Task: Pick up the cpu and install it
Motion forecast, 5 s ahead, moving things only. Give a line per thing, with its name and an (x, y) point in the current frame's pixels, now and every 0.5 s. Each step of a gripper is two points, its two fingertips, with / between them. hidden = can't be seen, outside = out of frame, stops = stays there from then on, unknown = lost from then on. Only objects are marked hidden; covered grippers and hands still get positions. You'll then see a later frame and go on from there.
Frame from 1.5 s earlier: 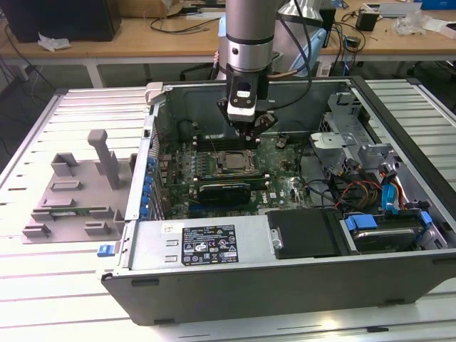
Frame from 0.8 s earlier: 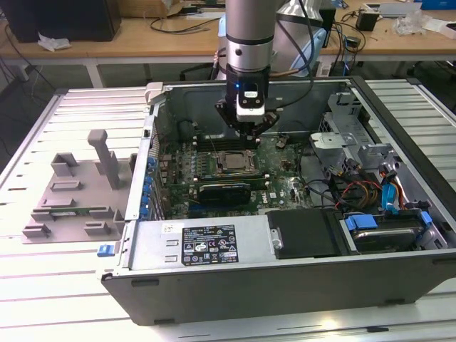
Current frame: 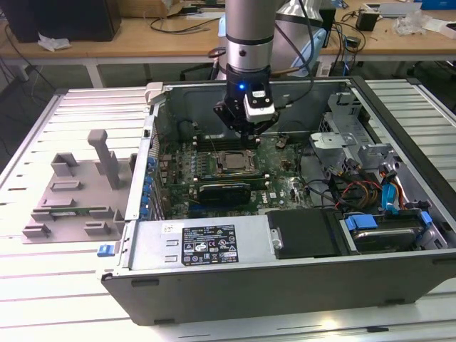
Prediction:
gripper: (245, 147)/(245, 146) (246, 146)/(245, 146) (246, 146)/(245, 146) (246, 146)/(245, 146) (246, 146)/(245, 146) (246, 146)/(246, 146) (245, 147)/(245, 147) (245, 147)/(244, 147) (245, 147)/(244, 147) (243, 147)/(243, 147) (237, 152)/(236, 152)

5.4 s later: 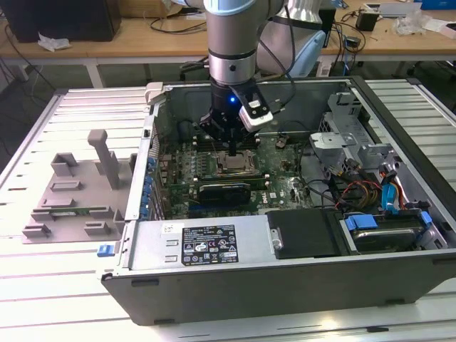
metal CPU socket locking lever: (239, 160) (236, 163) (234, 165) stops
gripper: (233, 155)/(232, 155) (228, 158)/(228, 158) (226, 160)/(226, 160) (224, 162)/(223, 162) (224, 162)/(223, 162) (223, 162)/(223, 162) (223, 162)/(222, 162) (222, 162)/(222, 162) (222, 159)/(222, 159) (222, 155)/(222, 155) (222, 151)/(222, 151)

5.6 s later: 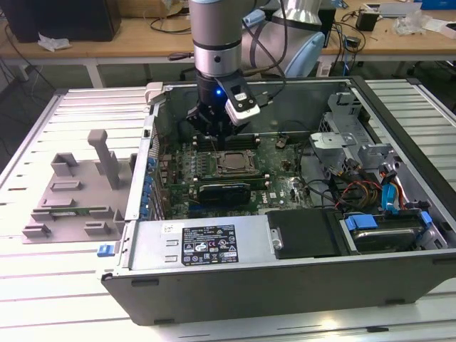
gripper: (222, 148)/(222, 148) (232, 148)/(231, 148) (239, 149)/(238, 149) (239, 149)/(238, 149) (239, 149)/(238, 149) (237, 149)/(237, 149) (233, 149)/(232, 149) (228, 149)/(228, 149) (224, 150)/(224, 150) stops

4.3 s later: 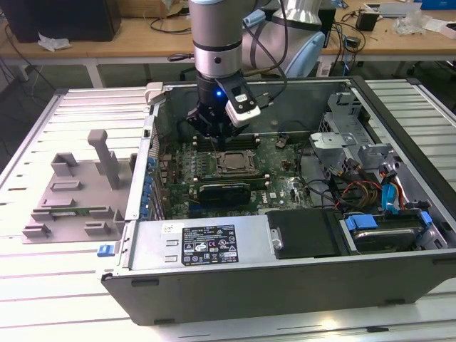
metal CPU socket locking lever: (213, 144) (213, 144) (213, 144) (213, 144) (213, 144) (213, 144) (214, 144) (216, 143) (224, 144) stops
gripper: (223, 150)/(222, 150) (222, 149)/(222, 149) (221, 145)/(220, 145) (212, 144)/(211, 144) (207, 143)/(207, 143) (203, 141)/(203, 141) (202, 136)/(202, 136) (210, 136)/(210, 136) (223, 136)/(223, 136) (224, 136)/(224, 136) (226, 139)/(226, 139)

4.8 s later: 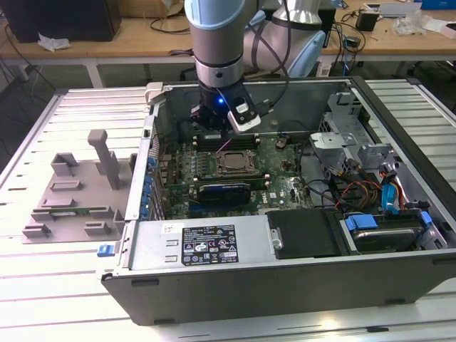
gripper: (225, 138)/(225, 138) (227, 140)/(227, 140) (231, 140)/(230, 140) (232, 141)/(232, 141) (233, 143)/(233, 143) (234, 143)/(233, 143) (235, 143)/(235, 143) stops

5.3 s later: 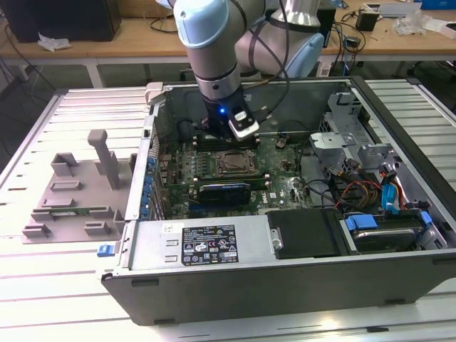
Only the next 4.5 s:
gripper: (237, 147)/(237, 147) (238, 148)/(238, 148) (239, 149)/(239, 149) (241, 150)/(241, 150) (241, 148)/(241, 148) (241, 148)/(241, 148) (241, 143)/(241, 143) (242, 145)/(241, 145) (242, 152)/(242, 152) (242, 157)/(242, 157)

